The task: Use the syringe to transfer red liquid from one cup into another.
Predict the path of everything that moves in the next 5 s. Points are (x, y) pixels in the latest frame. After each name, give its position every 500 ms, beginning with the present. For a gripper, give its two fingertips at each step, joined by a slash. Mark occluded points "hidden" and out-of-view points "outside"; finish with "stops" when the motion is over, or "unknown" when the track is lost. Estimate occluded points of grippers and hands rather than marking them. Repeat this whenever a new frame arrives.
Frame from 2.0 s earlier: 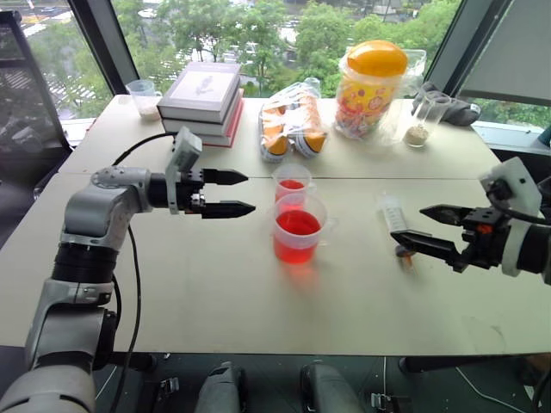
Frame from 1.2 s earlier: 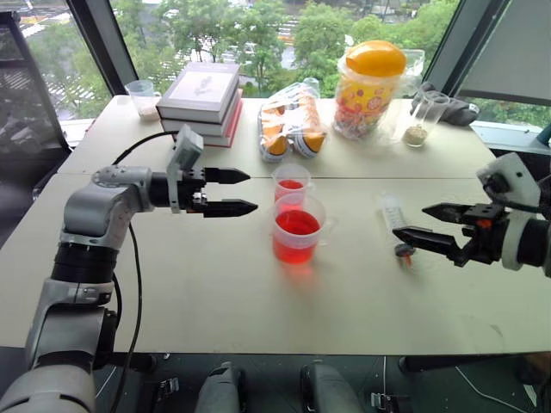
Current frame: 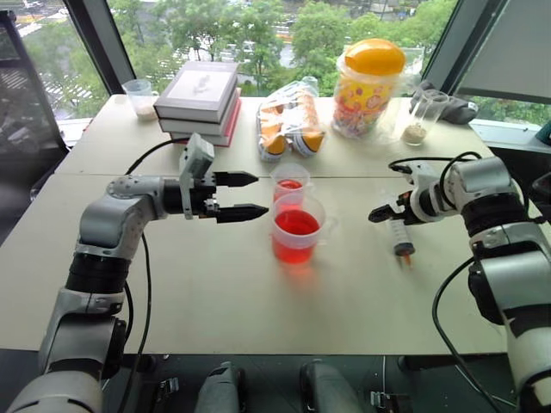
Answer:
clear plastic syringe: (396, 226) (373, 182) (343, 126) (316, 174) (304, 194) (302, 197) (301, 198) (300, 198) (300, 194) (300, 190) (299, 187)
left gripper: (259, 179)/(269, 209) (260, 176)/(270, 207) (261, 173)/(271, 204) (265, 169)/(274, 201) (281, 161)/(288, 196) (301, 161)/(306, 193) (306, 164)/(310, 183) (311, 168)/(313, 172) (310, 157)/(313, 161) (311, 152)/(313, 156) (295, 139)/(305, 166)
right gripper: (368, 219)/(372, 213) (351, 173)/(365, 168) (323, 118)/(349, 114) (299, 166)/(328, 160) (289, 188)/(315, 179) (286, 195)/(311, 183) (284, 195)/(311, 184) (283, 195)/(310, 186) (283, 193)/(310, 184) stops

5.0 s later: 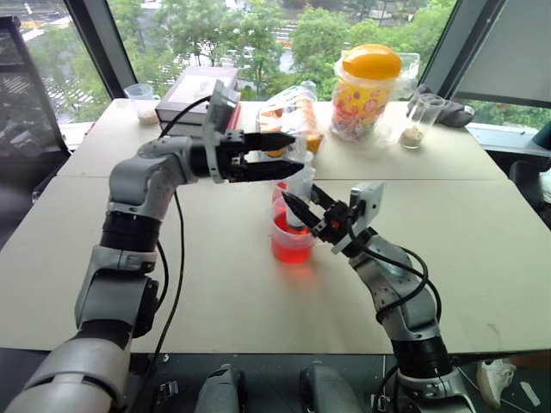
clear plastic syringe: (299, 187) (299, 169) (313, 93) (308, 115) (302, 127) (297, 128) (296, 129) (294, 128) (290, 124) (288, 124) (288, 116)
left gripper: (295, 139)/(305, 166) (262, 150)/(270, 171) (247, 147)/(259, 169) (264, 105)/(278, 128) (296, 76)/(312, 100) (300, 79)/(319, 100) (304, 85)/(307, 89) (299, 85)/(302, 88) (294, 83)/(296, 87) (289, 85)/(293, 88) (254, 84)/(272, 108)
right gripper: (282, 191)/(308, 182) (280, 172)/(308, 164) (293, 96)/(321, 90) (292, 114)/(317, 110) (286, 125)/(311, 120) (281, 128)/(306, 121) (281, 131)/(305, 123) (278, 127)/(303, 119) (274, 118)/(300, 110) (272, 120)/(298, 111) (272, 111)/(299, 103)

